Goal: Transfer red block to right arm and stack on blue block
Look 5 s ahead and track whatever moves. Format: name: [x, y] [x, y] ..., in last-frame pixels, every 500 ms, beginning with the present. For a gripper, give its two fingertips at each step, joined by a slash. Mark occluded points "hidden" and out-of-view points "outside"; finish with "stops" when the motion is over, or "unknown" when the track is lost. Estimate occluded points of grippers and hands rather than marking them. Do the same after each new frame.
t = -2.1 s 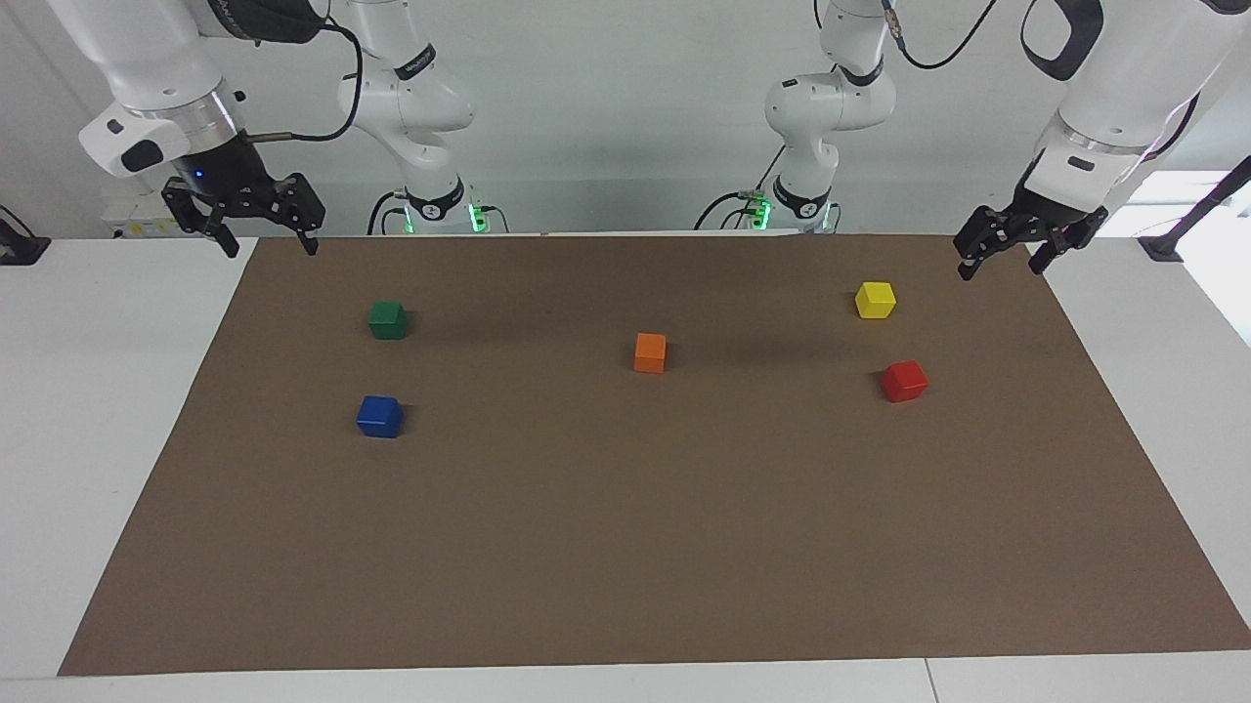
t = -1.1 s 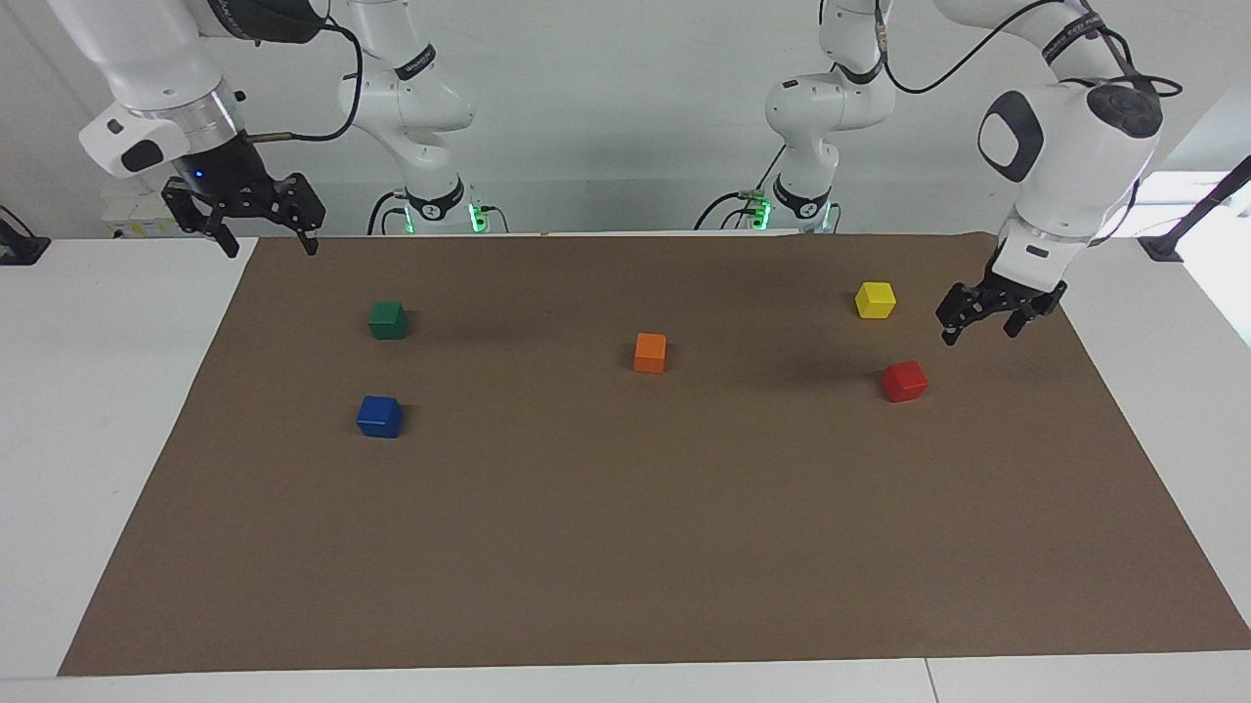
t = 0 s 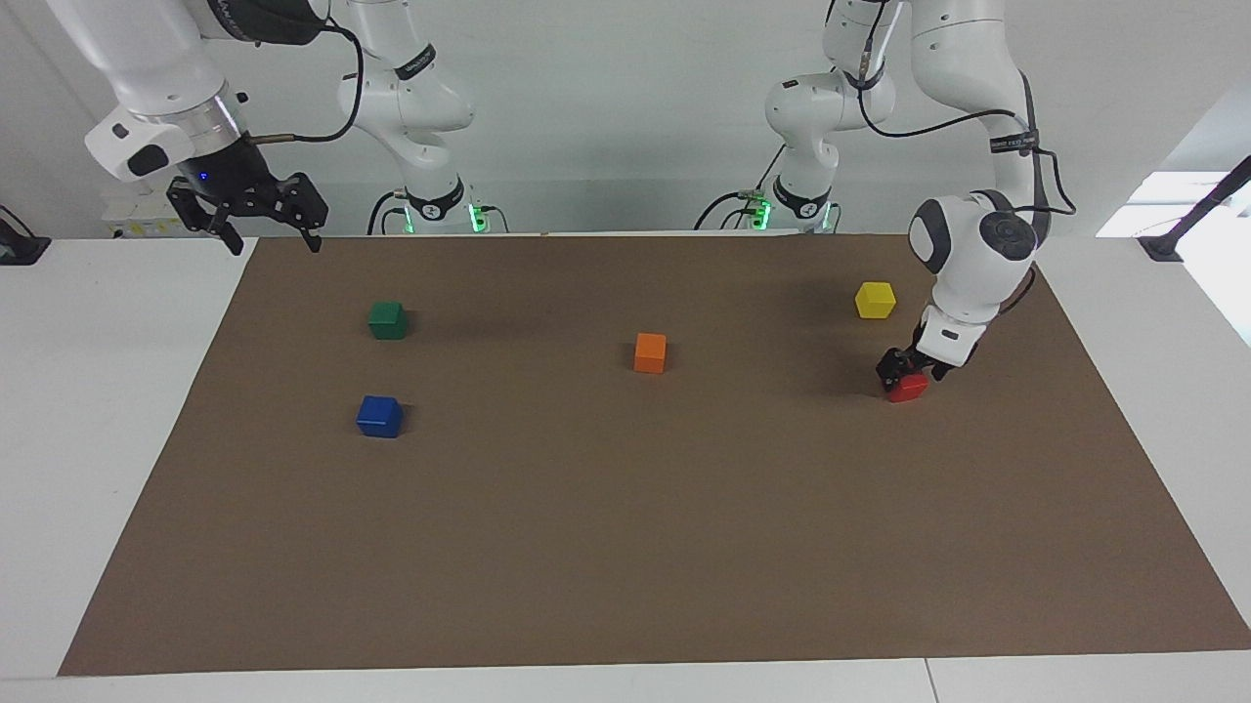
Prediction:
red block: [905, 381] [907, 377] [879, 340] [782, 289] [702, 272] [666, 272] [646, 274] [629, 271] [638, 279] [618, 269] [612, 265]
robot's left gripper: [888, 390]/[934, 380] [887, 383]/[912, 376] [861, 349]/[878, 334] [765, 300]/[771, 279] [684, 282]/[686, 259] [652, 285]/[653, 262] [631, 289]/[631, 266] [614, 284]/[609, 260] [627, 296]/[620, 271] [603, 282]/[599, 258] [601, 279]/[599, 256]
robot's right gripper: [241, 248]/[313, 247] [243, 249]/[315, 247] [241, 248]/[313, 246] [278, 257]/[338, 241] [345, 284]/[380, 252] [407, 296]/[421, 257] [491, 289]/[492, 246] [557, 313]/[553, 272] [597, 298]/[587, 257] [620, 294]/[607, 257] [629, 290]/[613, 254]

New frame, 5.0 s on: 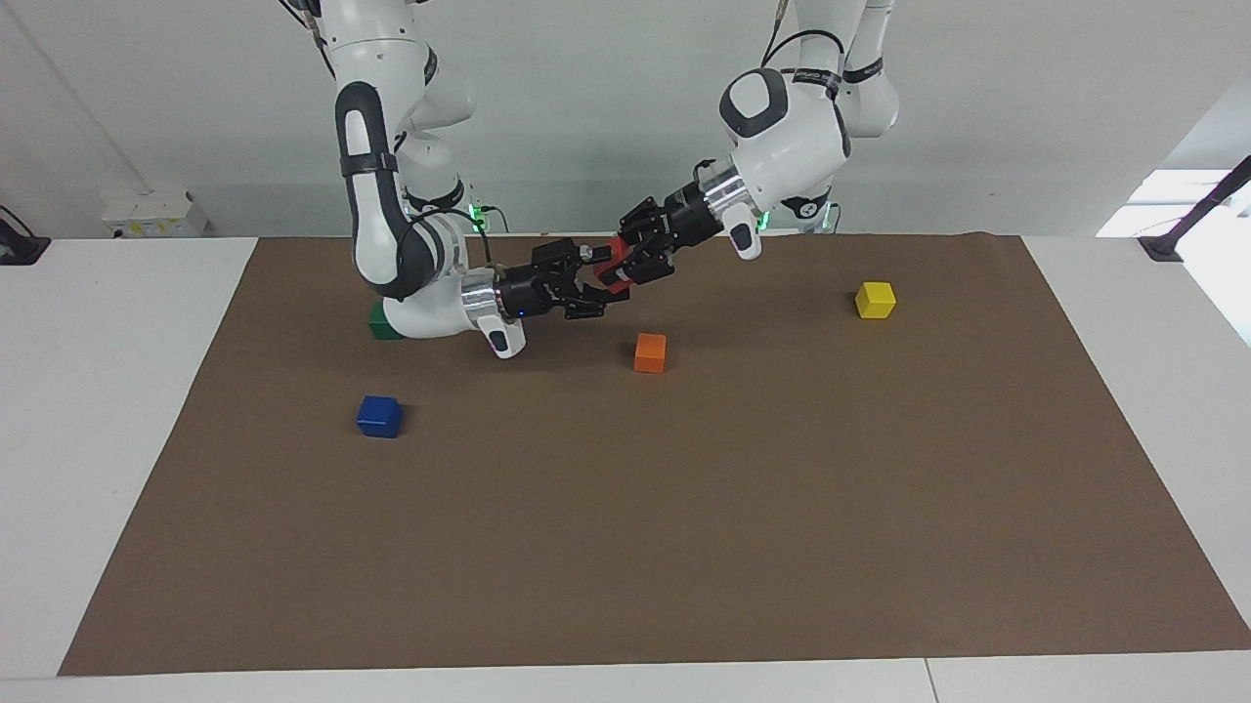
red block: [612, 266] [614, 264] [614, 264] [617, 263] [610, 276] [559, 308] [475, 337] [402, 365] [361, 385] [358, 393] [365, 398]
robot's left gripper: [601, 279]/[599, 256] [602, 278]/[599, 254] [602, 277]/[598, 253] [632, 272]/[619, 232] [749, 279]/[741, 243] [891, 282]/[885, 249] [936, 275]/[962, 247] [960, 240]/[1015, 220] [944, 243]/[1002, 226] stops
robot's right gripper: [628, 291]/[612, 255] [635, 285]/[623, 257] [636, 281]/[625, 256] [637, 281]/[627, 256] [638, 298]/[632, 273] [574, 324]/[585, 298] [468, 355]/[497, 337] [392, 380]/[429, 374] [342, 403]/[381, 402] [341, 408]/[379, 409] [349, 414]/[386, 416]

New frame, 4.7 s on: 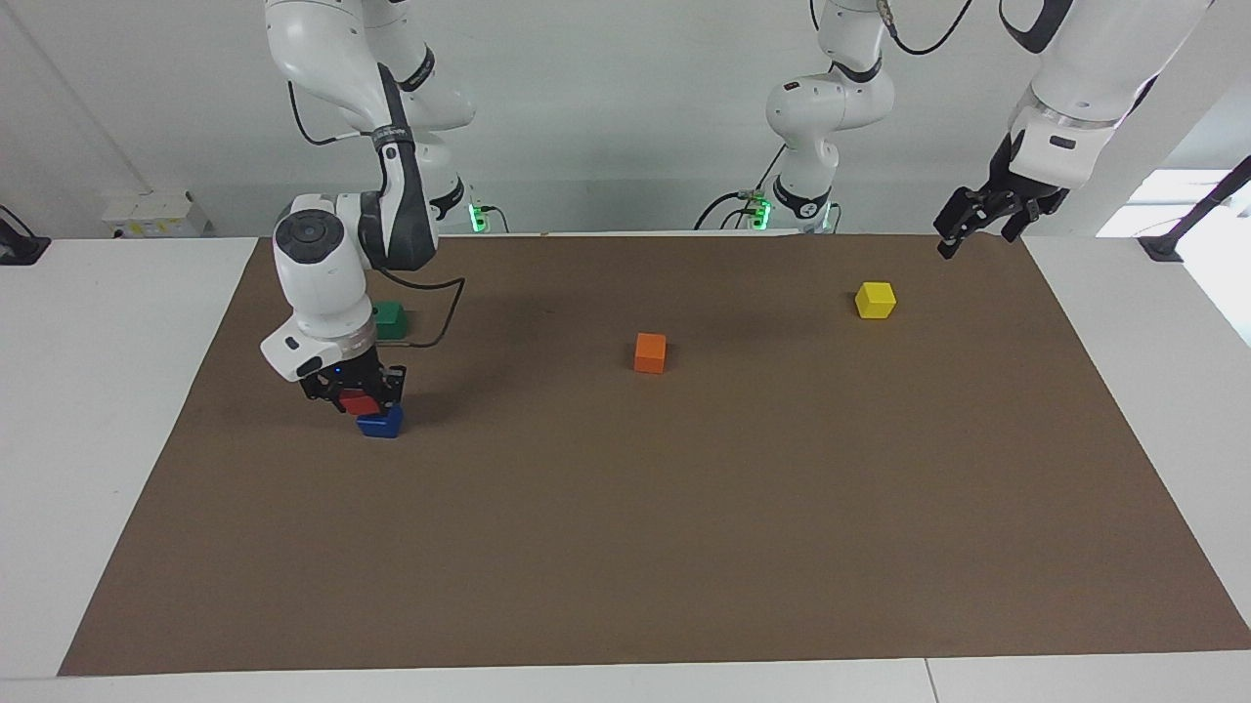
robot's right gripper: [344, 410]/[381, 412] [351, 415]/[387, 417] [349, 416]/[385, 418] [348, 416]/[385, 418] [337, 411]/[394, 416] [317, 399]/[380, 403] [301, 342]/[371, 342] [276, 276]/[349, 274] [255, 243]/[328, 242] [244, 243]/[316, 243] [243, 242]/[316, 242]

